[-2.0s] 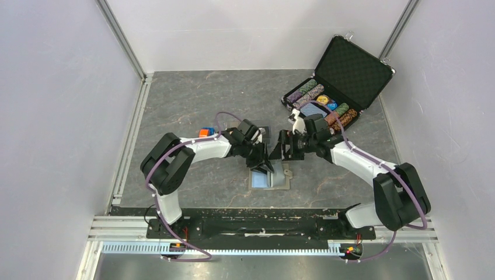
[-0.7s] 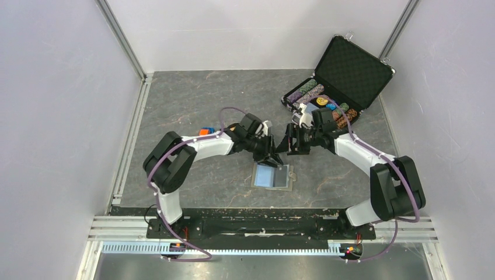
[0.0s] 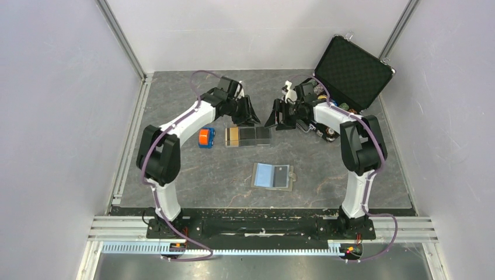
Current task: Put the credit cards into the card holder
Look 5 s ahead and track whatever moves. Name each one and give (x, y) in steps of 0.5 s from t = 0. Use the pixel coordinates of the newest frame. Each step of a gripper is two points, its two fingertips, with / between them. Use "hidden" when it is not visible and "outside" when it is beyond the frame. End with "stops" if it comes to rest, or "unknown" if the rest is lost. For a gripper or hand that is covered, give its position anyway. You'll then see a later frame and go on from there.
clear plastic card box: (248, 137) (243, 140) (242, 142) (243, 145) (243, 147) (244, 147) (244, 148) (245, 149) (250, 149) (253, 148) (254, 148)
gold credit card: (234, 137) (229, 139) (228, 141) (229, 146) (229, 148) (230, 149) (230, 149) (231, 149) (235, 150) (238, 150) (240, 149)
robot's left gripper: (254, 125)/(259, 123) (251, 137)/(255, 136) (252, 142)/(252, 142) (253, 143)/(253, 143) (254, 145)/(254, 145) (259, 140)/(261, 140) (259, 142)/(261, 142) (259, 143)/(262, 142) (260, 146)/(263, 145) (266, 142)/(270, 142) (272, 140)/(275, 139)
robot's right gripper: (266, 126)/(276, 128) (262, 132)/(265, 133) (262, 138)/(265, 138) (262, 139)/(265, 139) (262, 140)/(266, 141) (263, 140)/(266, 141) (263, 141)/(266, 142) (263, 141)/(267, 142) (267, 139)/(271, 141) (271, 136)/(276, 137) (274, 136)/(278, 137)

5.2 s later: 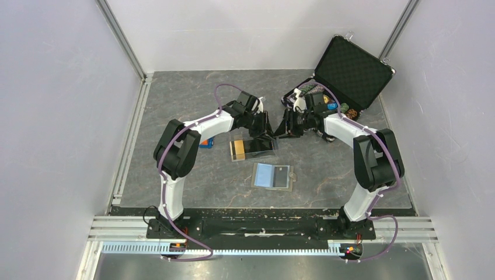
clear plastic card box: (254, 148) (254, 148) (254, 148) (254, 148) (254, 148) (254, 148) (254, 148) (254, 147) (254, 138) stops
black credit card: (268, 144) (268, 144) (269, 143) (266, 139) (269, 145) (278, 154) (281, 159) (285, 171) (287, 174) (284, 171) (282, 171)
gold credit card: (240, 149) (240, 149) (240, 149) (240, 149) (240, 149) (240, 149) hidden hidden (241, 141) hidden (241, 139)
robot's left gripper: (272, 140)/(276, 139) (271, 144)/(276, 142) (271, 146)/(271, 146) (264, 135)/(264, 135) (265, 150)/(265, 150) (276, 156)/(276, 156) (263, 163)/(267, 161) (253, 170)/(258, 170) (266, 156)/(269, 156) (255, 167)/(261, 166) (254, 178)/(260, 177)
robot's right gripper: (275, 135)/(279, 136) (277, 134)/(281, 135) (278, 135)/(283, 136) (280, 129)/(288, 131) (281, 152)/(287, 153) (279, 157)/(279, 157) (280, 161)/(280, 161) (286, 173)/(286, 173) (288, 176)/(288, 176) (286, 173)/(286, 173) (282, 173)/(282, 173)

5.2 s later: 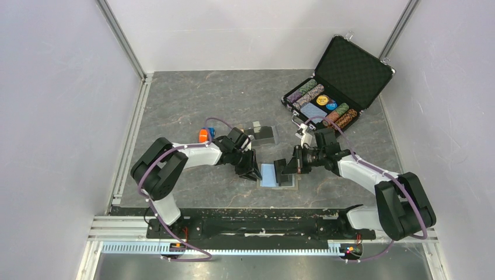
robot's right gripper: (282, 172)/(282, 172) (287, 172)/(287, 172) (286, 176)/(286, 176) (285, 177)/(285, 177) (283, 177)/(283, 177) (282, 178)/(282, 178) (277, 177)/(278, 177) (276, 176)/(283, 177) (275, 175)/(286, 177) (275, 179)/(277, 179) (271, 176)/(277, 178)

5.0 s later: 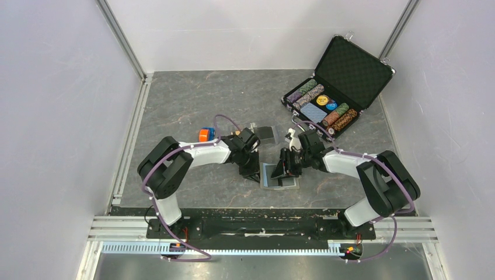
robot's left gripper: (260, 181)/(261, 181) (248, 179)/(252, 180) (257, 178)/(260, 178) (260, 181)/(264, 181) (260, 181)/(264, 181) (261, 181)/(263, 180) (260, 180)/(263, 180) (261, 178)/(264, 178) (262, 176)/(266, 176) stops

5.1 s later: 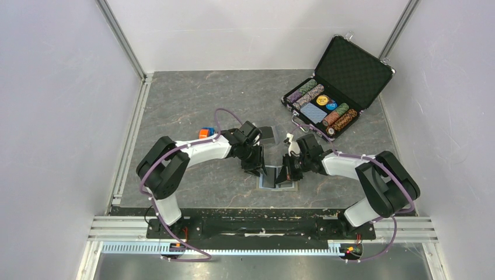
card holder with blue sleeves: (278, 178) (278, 178) (278, 178) (278, 178) (273, 177) (268, 176) stops
robot's left gripper: (261, 175)/(266, 174) (260, 177)/(265, 177) (262, 176)/(266, 176) (271, 176)/(271, 176) (267, 174)/(267, 174) (264, 172)/(268, 171) (272, 178)/(278, 178) (280, 173)/(290, 173) (252, 145)/(260, 140) (230, 131)/(238, 127) (232, 141)/(234, 140)
robot's right gripper: (276, 182)/(276, 182) (275, 179)/(275, 179) (277, 182)/(277, 182) (276, 181)/(276, 181) (271, 169)/(271, 169) (281, 163)/(281, 163) (285, 161)/(285, 161) (284, 156)/(285, 156) (269, 138)/(274, 138) (247, 129)/(254, 129) (245, 137)/(250, 137)

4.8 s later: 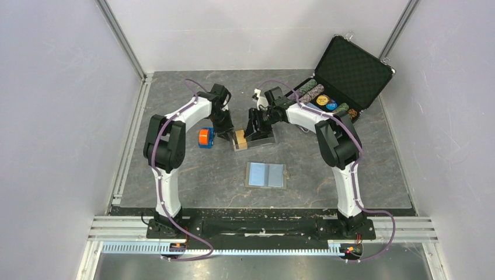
gold credit card: (241, 139) (244, 142) (245, 142) (245, 142) (245, 141) (244, 140) (246, 137) (250, 133) (258, 140) (276, 167) (275, 171)
robot's left gripper: (230, 140)/(234, 138) (236, 143)/(237, 143) (236, 144)/(238, 144) (236, 145)/(238, 144) (236, 145)/(238, 144) (236, 145)/(238, 145) (236, 145)/(238, 145) (234, 138)/(240, 137) (242, 158)/(249, 157) (244, 176)/(250, 176) (245, 182)/(247, 182)
robot's right gripper: (245, 136)/(251, 137) (245, 141)/(250, 141) (249, 141)/(249, 141) (250, 142)/(250, 142) (250, 141)/(250, 141) (246, 140)/(246, 140) (243, 143)/(243, 143) (245, 136)/(245, 136) (265, 140)/(265, 140) (280, 173)/(280, 173) (278, 174)/(278, 174)

